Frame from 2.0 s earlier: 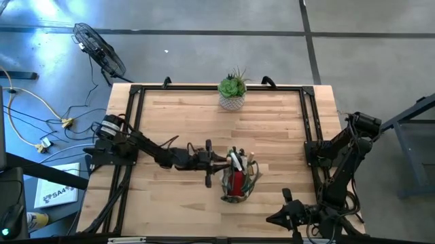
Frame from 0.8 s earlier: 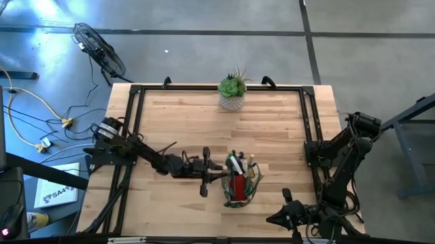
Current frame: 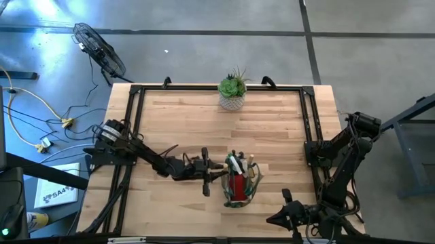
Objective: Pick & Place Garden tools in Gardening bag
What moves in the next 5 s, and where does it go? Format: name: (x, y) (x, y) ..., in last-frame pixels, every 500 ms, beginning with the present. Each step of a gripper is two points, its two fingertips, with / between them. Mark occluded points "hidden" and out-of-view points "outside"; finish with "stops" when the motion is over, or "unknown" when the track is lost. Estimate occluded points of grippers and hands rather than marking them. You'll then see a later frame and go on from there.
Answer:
robot's left gripper: (228, 168)/(228, 171) (232, 173)/(232, 176) (230, 173)/(231, 176) (230, 173)/(231, 176) (231, 175)/(232, 178) (231, 171)/(233, 182) (230, 166)/(233, 178) (225, 153)/(229, 166) (202, 144)/(209, 157) (175, 129)/(176, 130) (168, 129)/(168, 129)
robot's right gripper: (267, 221)/(267, 221) (268, 221)/(268, 221) (268, 222)/(268, 222) (268, 222)/(268, 222) (268, 222)/(268, 222) (268, 222)/(268, 222) (268, 222)/(268, 222) (268, 222)/(268, 222) (266, 213)/(266, 213) (282, 162)/(282, 162) (278, 151)/(278, 151)

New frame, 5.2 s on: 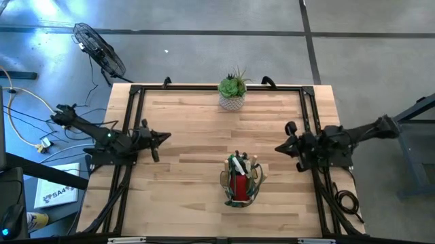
robot's left gripper: (171, 134)/(171, 134) (173, 140)/(173, 140) (171, 136)/(171, 136) (169, 136)/(169, 136) (168, 154)/(168, 154) (168, 156)/(168, 156) (168, 154)/(168, 154) (169, 154)/(169, 154) (170, 151)/(170, 151) stops
robot's right gripper: (274, 150)/(274, 150) (269, 146)/(269, 146) (272, 142)/(272, 142) (275, 139)/(275, 139) stops

